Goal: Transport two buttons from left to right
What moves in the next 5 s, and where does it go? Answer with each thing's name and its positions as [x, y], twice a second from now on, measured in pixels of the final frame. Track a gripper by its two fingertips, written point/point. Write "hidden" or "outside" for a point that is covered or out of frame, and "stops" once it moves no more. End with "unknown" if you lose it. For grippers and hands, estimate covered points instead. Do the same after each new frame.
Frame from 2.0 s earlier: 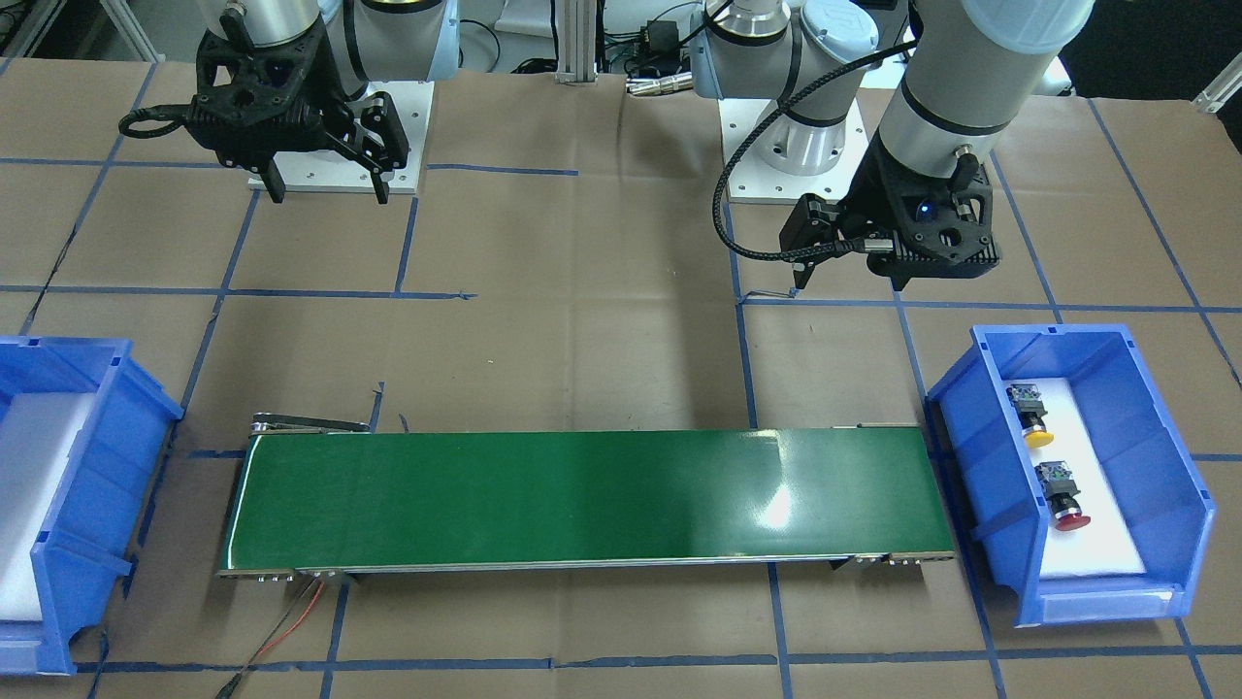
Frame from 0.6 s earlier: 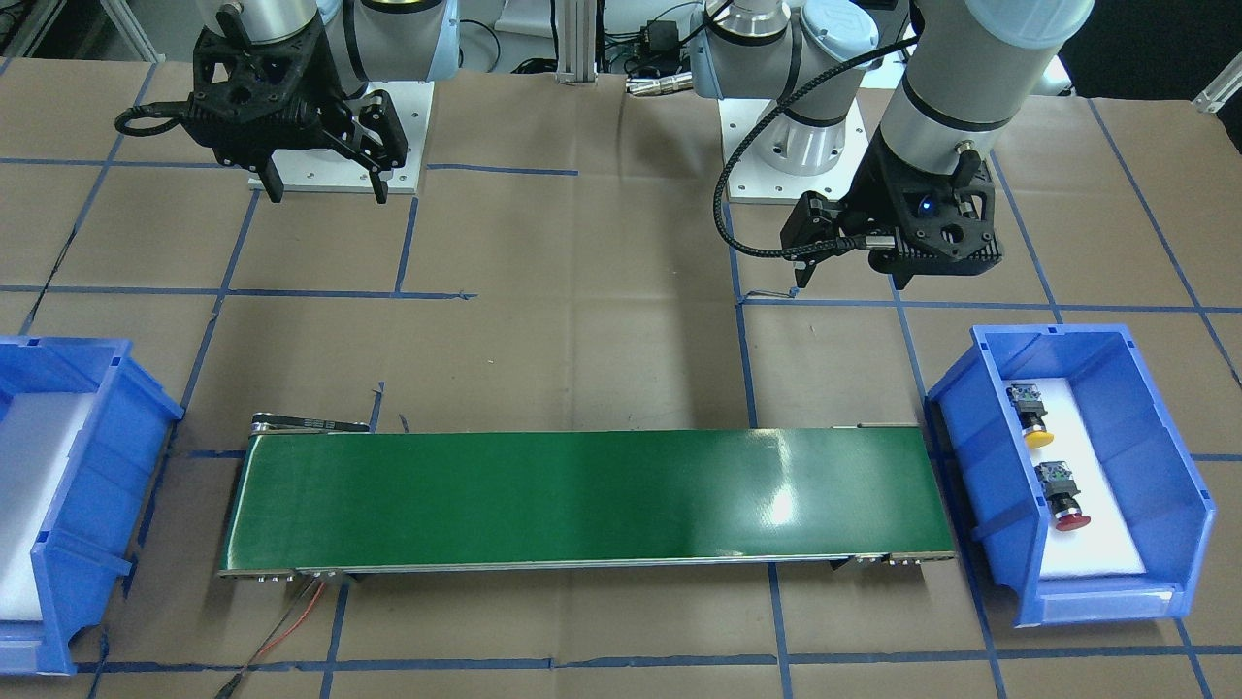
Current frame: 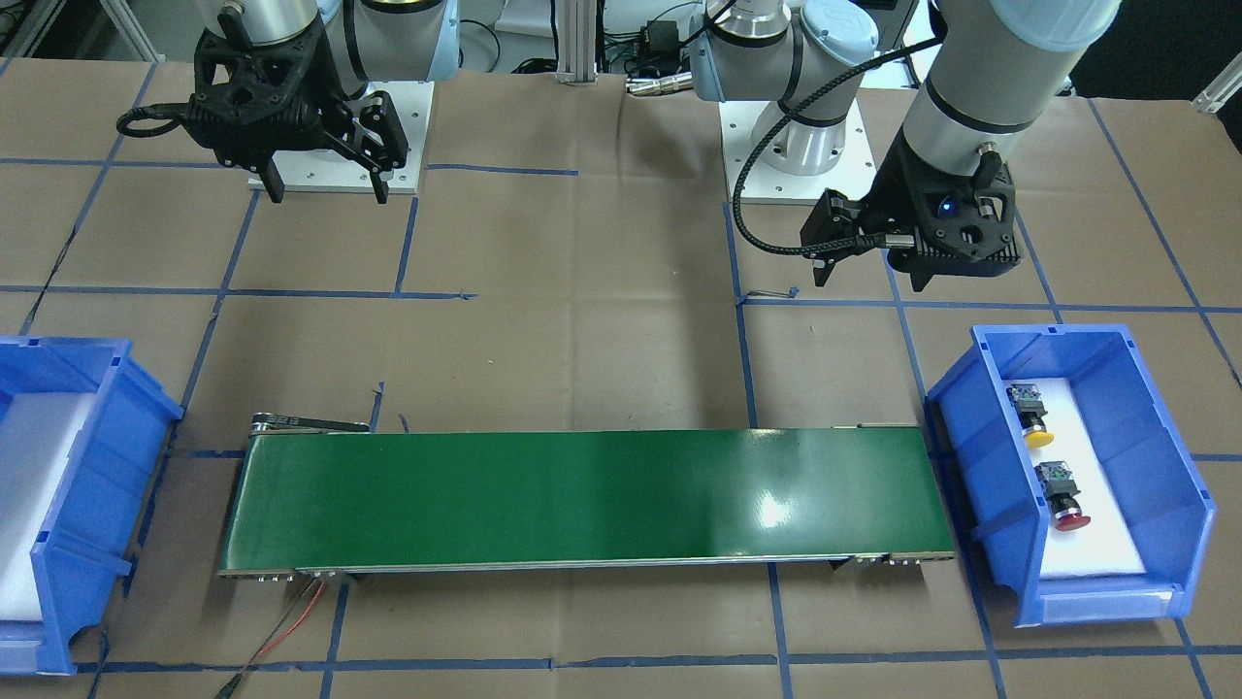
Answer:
yellow push button: [1030, 414] [1030, 414] [1030, 414] [1030, 414] [1030, 414] [1030, 414] [1031, 414] [1031, 414] [1032, 414] [1093, 391] [1099, 384]
robot's left gripper: [940, 288]/[852, 284] [1081, 292]/[998, 289] [1142, 308]/[1066, 305] [1119, 352]/[1047, 350] [1089, 381]/[1021, 379] [1070, 401]/[1005, 399] [1064, 413]/[1000, 413] [1048, 413]/[997, 413] [1041, 406]/[1014, 406] [1118, 371]/[1087, 371] [1111, 384]/[1078, 382]

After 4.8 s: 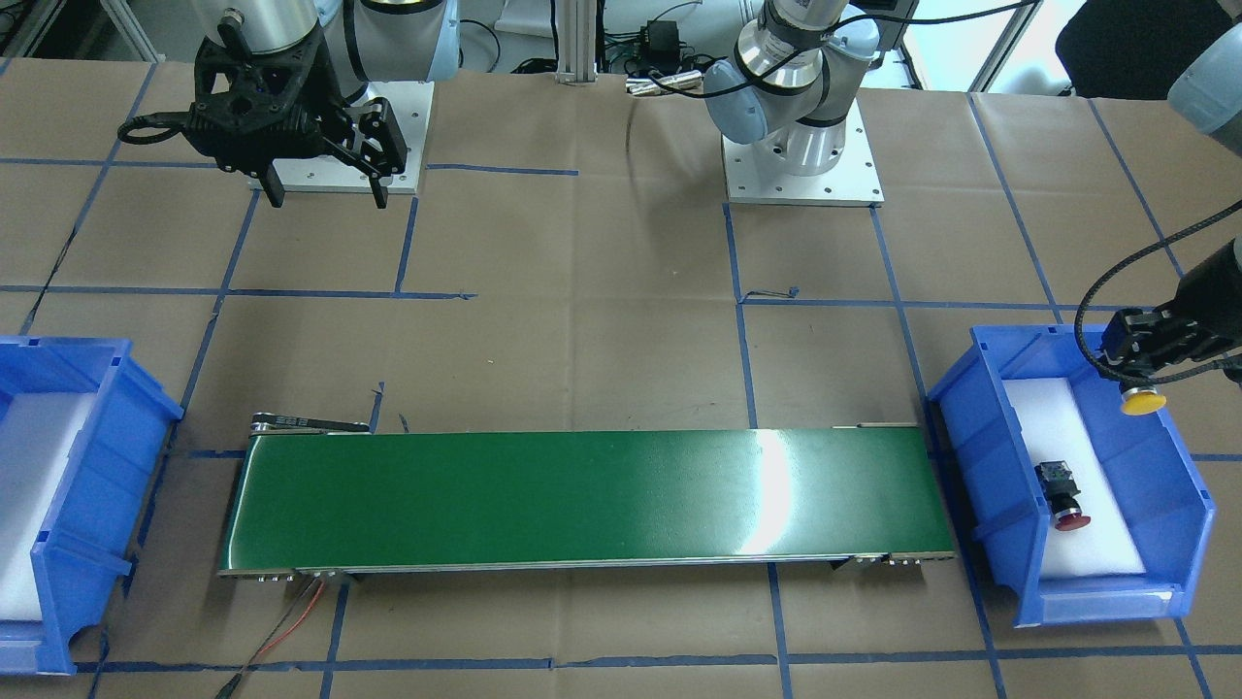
yellow push button: [1135, 375] [1043, 399] [950, 423] [892, 460] [864, 483] [849, 485] [834, 487] [817, 487] [799, 487] [782, 487] [770, 489]
robot's left gripper: [1131, 372]/[1099, 371] [1046, 404]/[1011, 401] [930, 423]/[897, 422] [887, 464]/[855, 463] [881, 470]/[850, 470] [914, 466]/[848, 468] [947, 430]/[865, 432] [990, 388]/[905, 391] [1095, 390]/[1010, 388] [1153, 404]/[1074, 400] [1142, 449]/[1066, 445]

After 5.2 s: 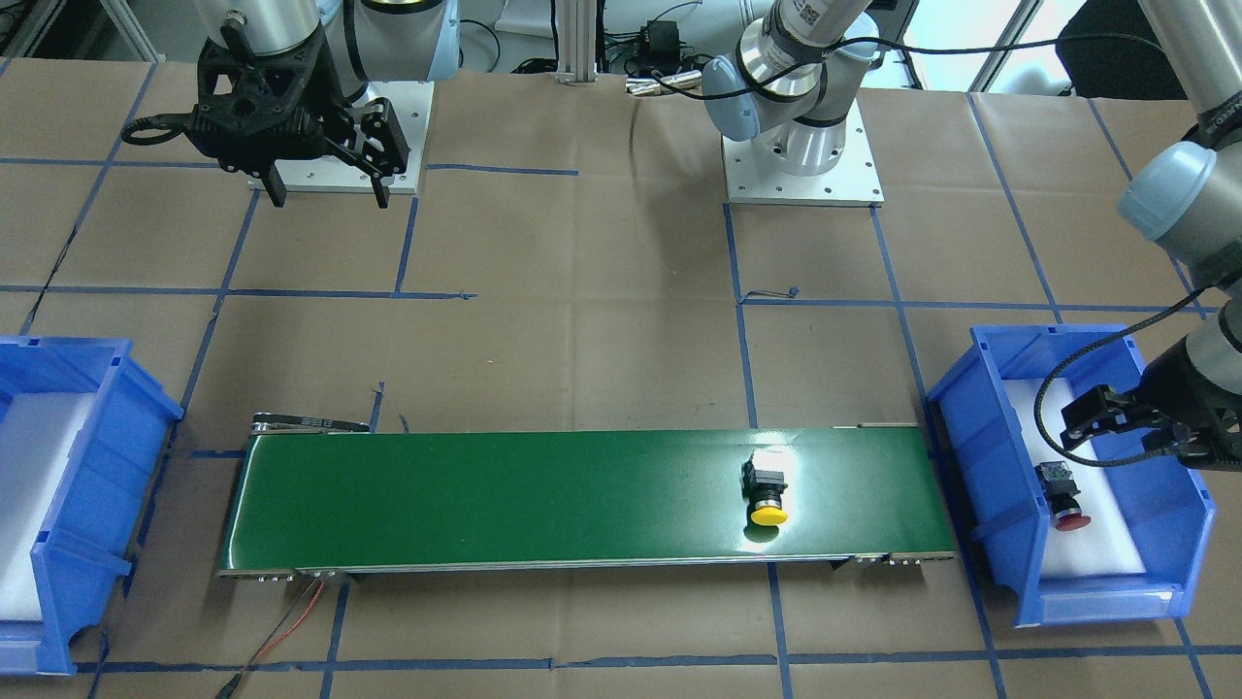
yellow push button: [765, 489] [741, 489] [725, 489] [711, 489] [696, 489] [674, 490] [653, 491] [635, 491] [617, 491] [596, 491] [577, 492]
red push button: [1062, 495] [1062, 495] [1067, 493] [1074, 491] [1080, 489] [1107, 443] [1115, 403] [1031, 412] [947, 420] [896, 435] [892, 462]
robot's left gripper: [1131, 464]/[1058, 459] [1103, 482]/[1035, 477] [1091, 491]/[1024, 486] [1074, 494]/[1034, 491] [1098, 485]/[1065, 483] [1131, 441]/[1095, 438] [1128, 403]/[1090, 399] [1056, 415]/[1017, 413] [954, 418]/[914, 416] [903, 430]/[865, 426] [907, 466]/[870, 460]

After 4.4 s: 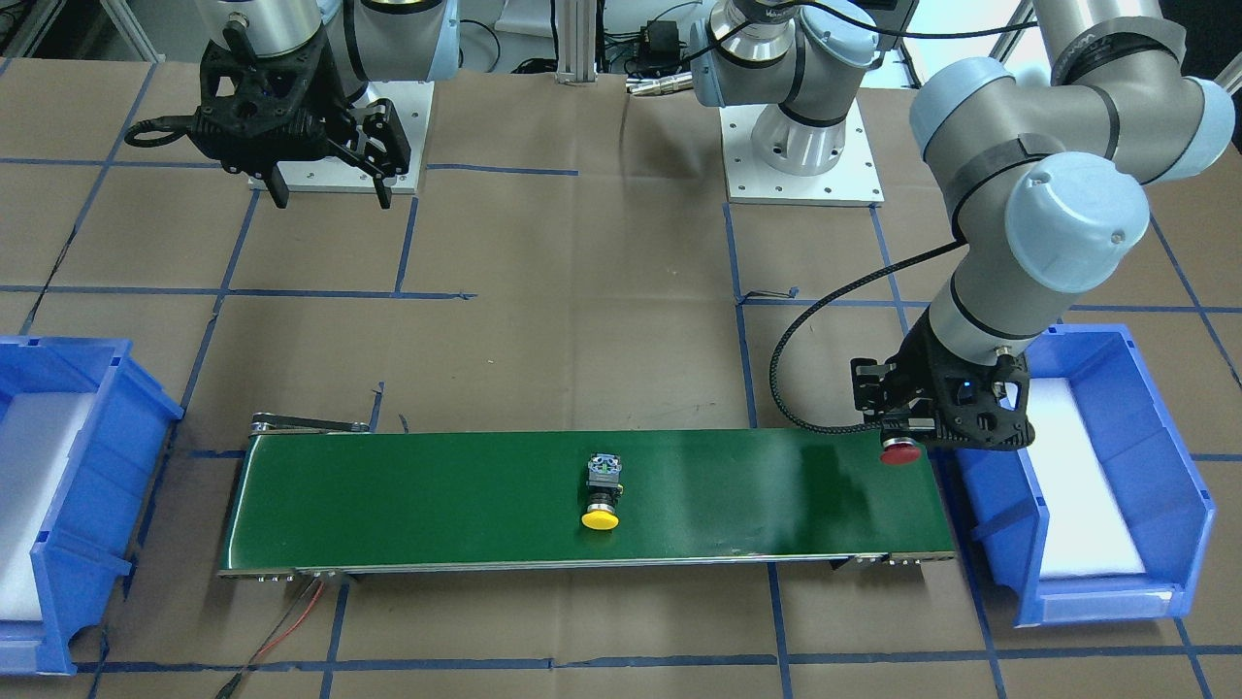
yellow push button: [602, 491] [582, 492] [563, 493] [544, 493] [524, 493] [505, 494] [486, 495] [467, 495] [447, 495] [427, 496] [407, 496]
red push button: [897, 427] [893, 455] [890, 482] [883, 488] [870, 484] [852, 483] [834, 483] [815, 483] [797, 483] [778, 484] [760, 485]
robot's left gripper: [909, 422]/[871, 419] [905, 458]/[868, 452] [904, 484]/[869, 480] [897, 484]/[863, 483] [908, 475]/[846, 471] [940, 454]/[859, 450] [937, 366]/[849, 362] [887, 276]/[796, 272] stops
robot's right gripper: [382, 203]/[288, 201] [382, 203]/[288, 201] [382, 203]/[288, 202] [382, 203]/[288, 202] [382, 203]/[288, 202] [386, 245]/[293, 245] [382, 339]/[286, 340] [365, 371]/[268, 369] [379, 450]/[288, 449] [411, 498]/[325, 501] [417, 509]/[335, 511]

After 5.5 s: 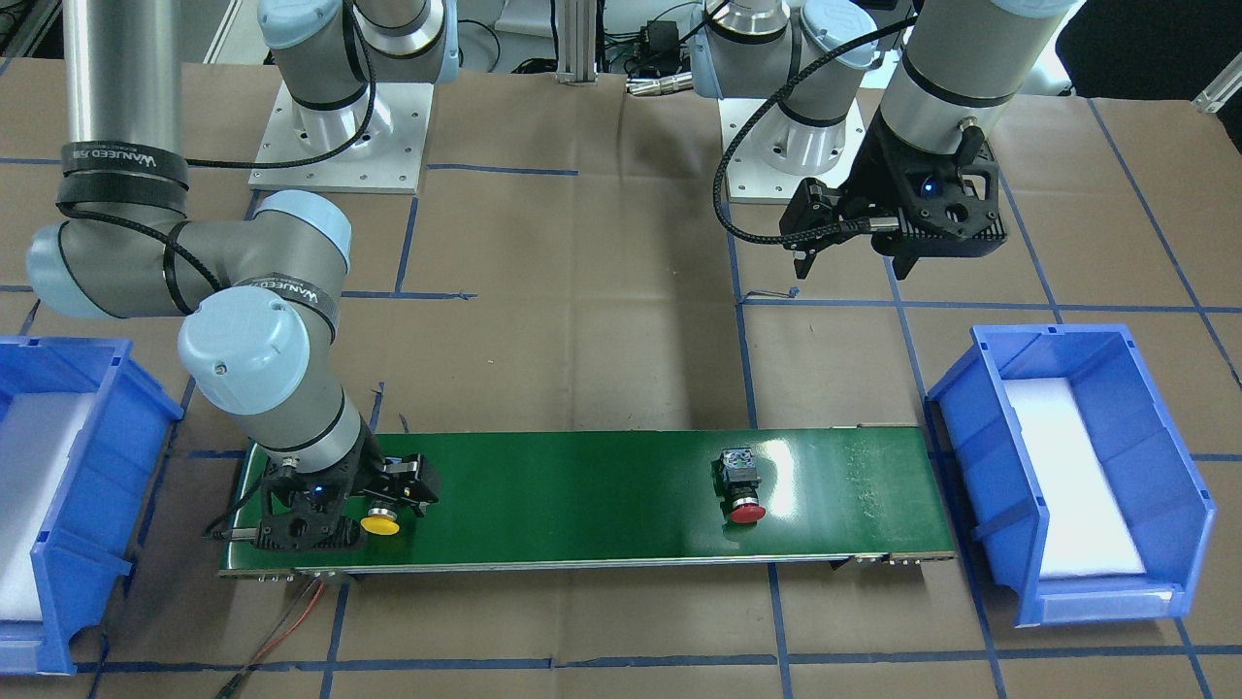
yellow push button: [386, 497] [341, 500] [297, 503] hidden hidden hidden hidden [27, 443] [40, 445] [52, 448] [56, 449]
red push button: [741, 485] [716, 485] [690, 485] [669, 486] [648, 487] [628, 487] [608, 487] [588, 487] [567, 488] [546, 489] [528, 489]
robot's right gripper: [413, 505]/[335, 505] [388, 494]/[352, 494] [325, 499]/[288, 498] [43, 498]/outside outside outside [28, 452]/outside [58, 442]/[21, 451] [78, 438]/[42, 447] [85, 432]/[12, 449] [43, 444]/outside

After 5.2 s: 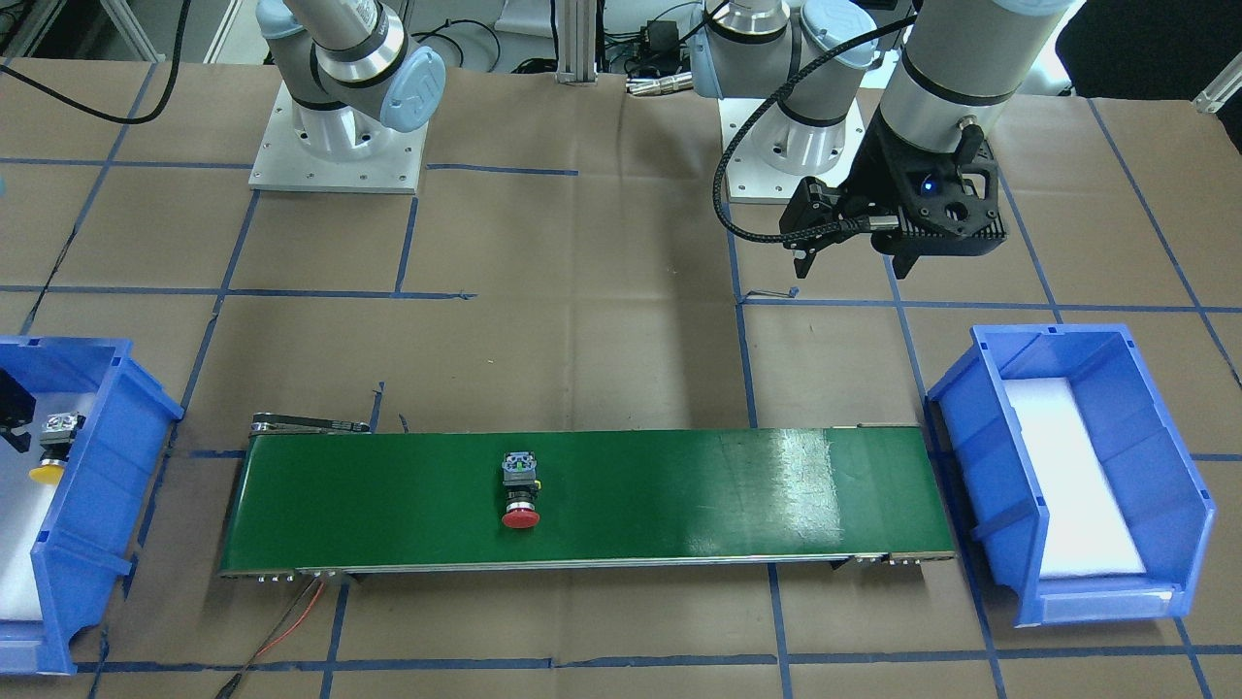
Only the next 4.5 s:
red push button: [520, 489] [497, 489] [476, 490] [456, 491] [436, 491] [416, 492] [396, 493] [377, 493] [360, 492] [352, 486]
robot's right gripper: [2, 446]/outside outside [115, 425]/[1, 438] [285, 407]/[184, 413] [375, 403]/[286, 404] [395, 433]/[312, 434] [411, 466]/[331, 467] [413, 501]/[336, 502] [410, 498]/[340, 499] [394, 465]/[349, 465]

